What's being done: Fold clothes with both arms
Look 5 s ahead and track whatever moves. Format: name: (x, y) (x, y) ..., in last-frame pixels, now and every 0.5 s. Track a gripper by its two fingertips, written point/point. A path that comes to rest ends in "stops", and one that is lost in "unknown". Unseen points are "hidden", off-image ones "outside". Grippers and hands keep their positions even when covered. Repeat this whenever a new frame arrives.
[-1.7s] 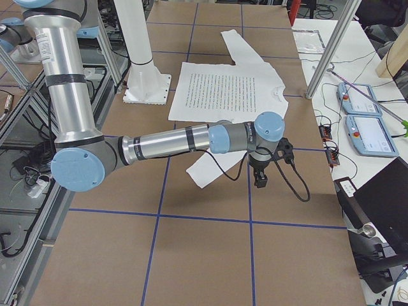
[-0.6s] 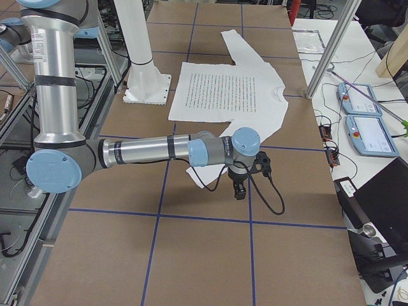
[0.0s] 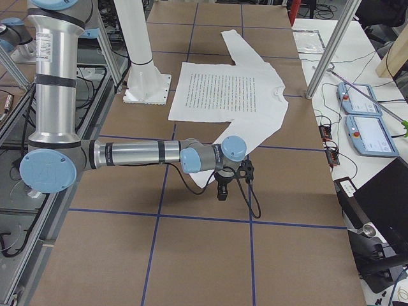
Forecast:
white long-sleeved printed shirt: (234, 101) (234, 101) (234, 101) (234, 101) (234, 101) (234, 101) (234, 101) (234, 100) (234, 96) (232, 93) (231, 90)
robot's right gripper: (218, 177)/(219, 196) (209, 174)/(206, 191) (207, 173)/(200, 188) (207, 175)/(199, 189) (205, 177)/(197, 190) (201, 182)/(198, 187) (200, 177)/(200, 177) (211, 153)/(211, 153) (236, 103)/(236, 103) (260, 70)/(260, 70) (258, 56)/(258, 56)

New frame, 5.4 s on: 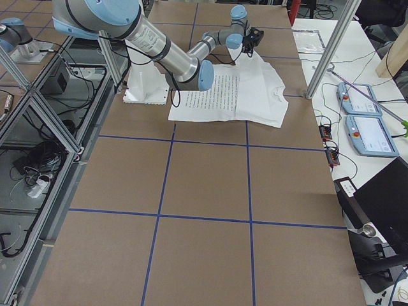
robot's left gripper: outside/(231, 2) outside/(231, 3) (231, 8)/(229, 12) (232, 15)/(231, 19) (234, 21)/(234, 25) (235, 27)/(234, 31) (233, 29)/(233, 32) (233, 29)/(232, 32) (232, 31)/(232, 32) (234, 31)/(234, 31) (235, 35)/(235, 35)
robot's right gripper: (251, 53)/(251, 53) (249, 51)/(248, 52) (249, 43)/(243, 53) (249, 48)/(242, 60) (248, 58)/(241, 70) (248, 62)/(240, 74) (248, 62)/(241, 74) (248, 62)/(241, 74) (248, 62)/(241, 75) (250, 65)/(242, 77) (254, 81)/(247, 95)

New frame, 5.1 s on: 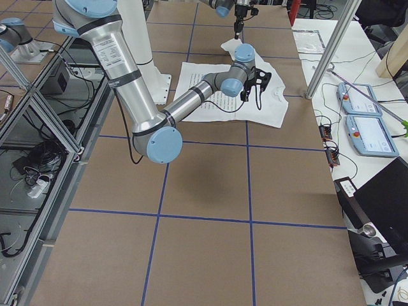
robot's left gripper: (235, 41)/(235, 41) (238, 65)/(238, 65) (242, 88)/(242, 88) (240, 98)/(240, 98) (240, 103)/(240, 103) (238, 106)/(238, 106) (240, 107)/(241, 107) (241, 102)/(244, 101) (235, 83)/(238, 83) (229, 63)/(230, 65) (226, 59)/(227, 60)
robot's right gripper: (254, 86)/(247, 101) (250, 101)/(243, 116) (244, 108)/(238, 124) (242, 109)/(236, 125) (242, 108)/(236, 125) (242, 109)/(236, 125) (242, 110)/(236, 126) (238, 107)/(231, 123) (218, 100)/(209, 113) (190, 103)/(180, 114) (174, 108)/(164, 117)

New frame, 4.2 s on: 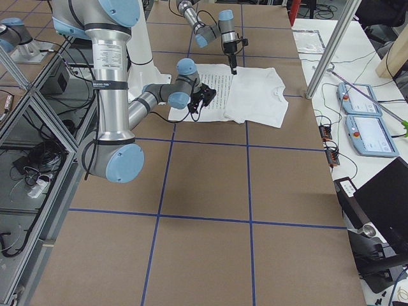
robot's left gripper: (234, 76)/(235, 77) (228, 60)/(229, 61) (226, 59)/(227, 60) (225, 59)/(227, 60) (225, 59)/(227, 59) (226, 59)/(227, 59) (226, 59)/(228, 59) (224, 57)/(226, 58) (206, 56)/(209, 59) (187, 59)/(190, 64) (183, 60)/(186, 65)
robot's right gripper: (208, 100)/(199, 113) (182, 105)/(172, 115) (173, 110)/(163, 119) (172, 112)/(163, 120) (172, 113)/(163, 121) (172, 115)/(164, 121) (170, 118)/(170, 118) (173, 115)/(173, 115) stops

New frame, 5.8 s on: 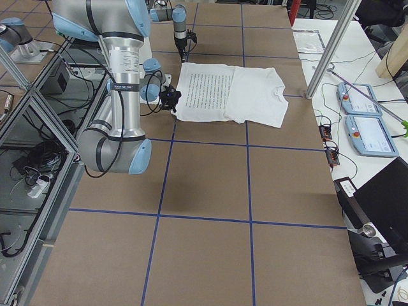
white long-sleeved printed shirt: (229, 94) (230, 94) (229, 92) (227, 91) (232, 91) (240, 91) (244, 92) (249, 92) stops
robot's left gripper: (183, 63)/(183, 63) (182, 61)/(182, 61) (178, 52)/(179, 52) (175, 45)/(175, 45) (194, 43)/(194, 43) (232, 42)/(232, 42) (256, 45)/(256, 45) (266, 55)/(266, 55) (267, 58)/(267, 58) (265, 58)/(265, 58) (263, 56)/(263, 57)
robot's right gripper: (175, 112)/(175, 112) (176, 110)/(176, 110) (173, 104)/(173, 104) (170, 97)/(170, 97) (197, 90)/(197, 90) (232, 94)/(232, 94) (260, 103)/(260, 103) (273, 113)/(273, 113) (274, 116)/(274, 116) (275, 115)/(275, 115) (278, 112)/(275, 116)

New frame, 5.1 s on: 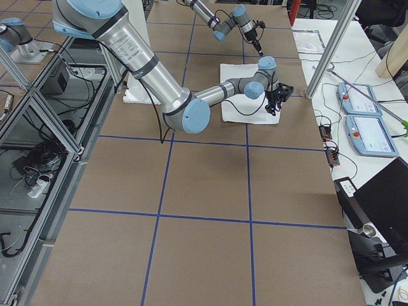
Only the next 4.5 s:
white long-sleeved printed shirt: (251, 94) (251, 94) (251, 94) (251, 94) (251, 94) (250, 94) (245, 95) (221, 102) (197, 109) (188, 111)
robot's left gripper: (261, 56)/(262, 56) (260, 54)/(261, 55) (258, 54)/(259, 55) (258, 54)/(259, 55) (258, 54)/(258, 55) (258, 54)/(258, 55) (257, 54)/(258, 55) (248, 53)/(248, 53) (232, 51)/(233, 49) (220, 59)/(222, 57)
robot's right gripper: (279, 109)/(274, 115) (267, 103)/(258, 113) (249, 105)/(240, 115) (240, 108)/(231, 118) (234, 115)/(225, 124) (230, 119)/(227, 121) (219, 115)/(219, 115) (181, 103)/(181, 104) (148, 91)/(147, 91) (163, 93)/(152, 98)

